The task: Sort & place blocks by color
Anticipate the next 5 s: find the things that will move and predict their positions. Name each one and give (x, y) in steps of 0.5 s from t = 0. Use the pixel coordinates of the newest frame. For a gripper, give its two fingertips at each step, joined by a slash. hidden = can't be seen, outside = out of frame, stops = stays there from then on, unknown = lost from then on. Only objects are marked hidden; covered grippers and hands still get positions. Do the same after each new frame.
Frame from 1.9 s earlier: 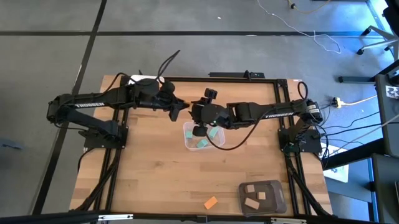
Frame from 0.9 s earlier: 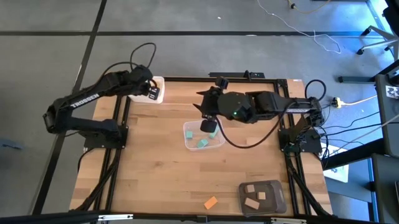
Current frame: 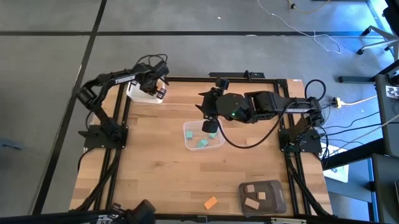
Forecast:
long orange block: (211, 202) (211, 202) (211, 202) (211, 202) (211, 202) (211, 202) (211, 202) (210, 204) (210, 205) (207, 200) (201, 188)
robot's left gripper: (149, 91)/(150, 92) (145, 90)/(147, 91) (145, 88)/(148, 90) (143, 84)/(147, 86) (149, 87)/(153, 89) (150, 120)/(150, 123) (156, 121)/(155, 125) (156, 120)/(156, 124) stops
robot's right gripper: (196, 105)/(199, 95) (196, 105)/(199, 95) (196, 105)/(199, 95) (197, 106)/(200, 95) (213, 134)/(211, 123) (225, 163)/(221, 154) (230, 184)/(224, 176) (221, 198)/(215, 191) (215, 204)/(209, 197) (215, 208)/(209, 202) (206, 193)/(201, 187)

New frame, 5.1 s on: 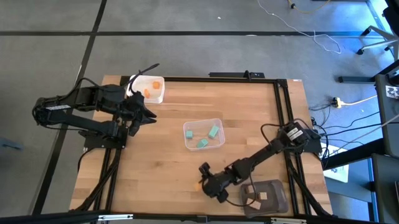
long orange block: (200, 185) hidden (194, 171) stops
robot's left gripper: (157, 117)/(157, 121) (156, 117)/(156, 121) (154, 119)/(154, 123) (155, 124)/(154, 128) (159, 134)/(159, 138) (166, 148)/(165, 152) (170, 147)/(170, 151) (171, 146)/(171, 150) (171, 145)/(172, 149) (172, 142)/(173, 146) (173, 143)/(175, 147)
robot's right gripper: (204, 188)/(199, 182) (192, 174)/(188, 168) (188, 169)/(184, 161) (197, 158)/(194, 147) (217, 141)/(216, 130) (225, 140)/(224, 130) (226, 142)/(225, 132) stops

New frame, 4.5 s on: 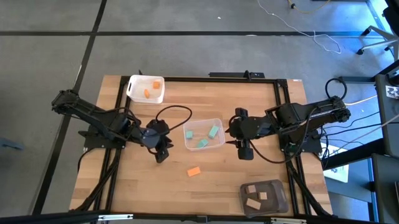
robot's left gripper: (172, 142)/(173, 146) (173, 143)/(175, 147) (178, 148)/(182, 157) (189, 159)/(191, 169) (191, 165)/(192, 175) (193, 165)/(194, 175) (193, 165)/(195, 175) (193, 162)/(195, 172) stops

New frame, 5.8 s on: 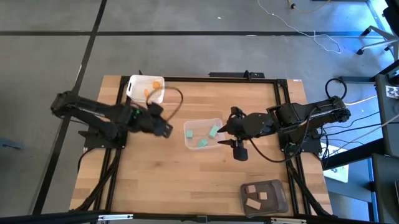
long orange block: hidden hidden (150, 92) (153, 93) (156, 92) (160, 92) stops
robot's left gripper: (164, 120)/(168, 122) (151, 94)/(155, 96) (151, 87)/(155, 89) (156, 89)/(160, 91) (157, 90)/(162, 92) (156, 85)/(162, 87) (159, 89)/(162, 91) (157, 104)/(157, 104) (140, 105)/(140, 105) (125, 112)/(125, 112) (106, 108)/(106, 108)
robot's right gripper: (218, 143)/(218, 133) (216, 143)/(216, 132) (216, 149)/(214, 138) (216, 150)/(214, 140) (216, 150)/(214, 140) (216, 150)/(214, 140) (216, 150)/(214, 140) (216, 151)/(214, 140) (215, 148)/(215, 144) (221, 141)/(221, 141) (246, 130)/(246, 130)

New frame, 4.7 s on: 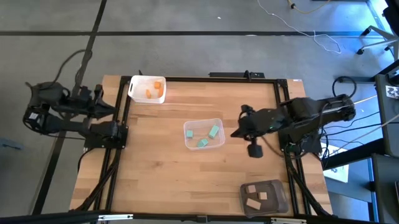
robot's left gripper: (120, 111)/(120, 111) (97, 108)/(97, 108) (111, 113)/(111, 113) (132, 119)/(132, 119) (149, 125)/(149, 125) (156, 129)/(156, 129) (157, 133)/(157, 133) (159, 123)/(159, 123) stops
robot's right gripper: (230, 137)/(230, 137) (252, 128)/(252, 128) (263, 125)/(263, 125) (273, 125)/(273, 125) (268, 130)/(268, 130) (256, 139)/(256, 139) (252, 139)/(252, 139) stops

